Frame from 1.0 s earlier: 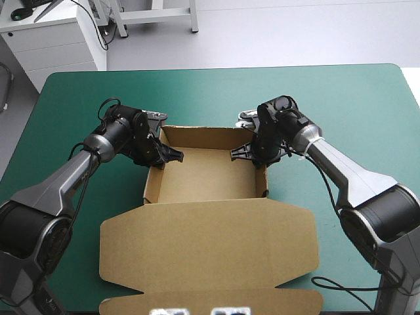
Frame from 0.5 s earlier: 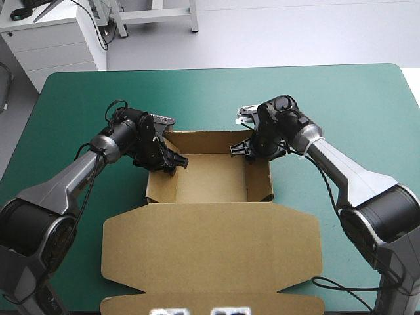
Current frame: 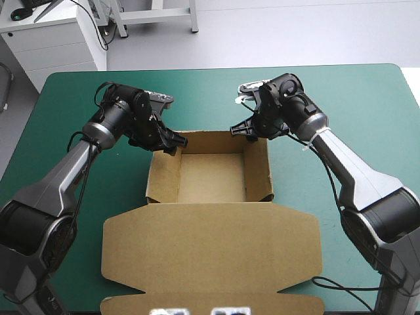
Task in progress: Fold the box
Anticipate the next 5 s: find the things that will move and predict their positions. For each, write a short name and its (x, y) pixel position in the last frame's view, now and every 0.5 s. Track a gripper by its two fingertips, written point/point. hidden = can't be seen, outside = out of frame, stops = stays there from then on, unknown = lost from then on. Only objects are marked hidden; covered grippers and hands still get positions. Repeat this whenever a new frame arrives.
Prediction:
brown cardboard box: (211, 235) (211, 235) (211, 235) (212, 235) (247, 223) (308, 202) (348, 190) (352, 192) stops
left gripper: (173, 155)/(160, 149) (166, 138)/(153, 135) (150, 114)/(142, 128) (134, 102)/(129, 132) (127, 103)/(123, 135) (122, 104)/(119, 136) (117, 103)/(114, 137) (112, 102)/(109, 135) (109, 115)/(104, 147) (108, 151)/(99, 180) (89, 194)/(79, 221)
right gripper: (251, 140)/(267, 137) (248, 136)/(264, 132) (251, 148)/(268, 144) (258, 164)/(269, 161) (302, 162)/(306, 161) (374, 150)/(376, 151) (419, 143)/(419, 145) (419, 143)/(419, 146) (412, 136)/(415, 132) (393, 119)/(401, 94) (364, 149)/(362, 125)

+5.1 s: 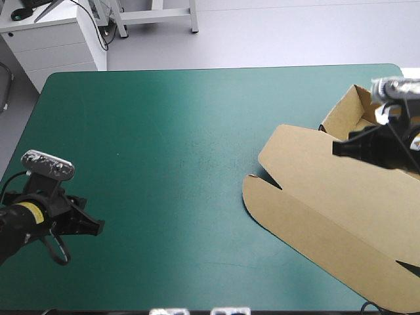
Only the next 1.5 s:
left gripper: (85, 201)/(75, 228) (69, 226)/(64, 256) (85, 241)/(75, 270) (100, 254)/(84, 282)
right gripper: (358, 156)/(354, 134) (352, 257)/(349, 232) (351, 266)/(346, 239) (350, 271)/(343, 243)

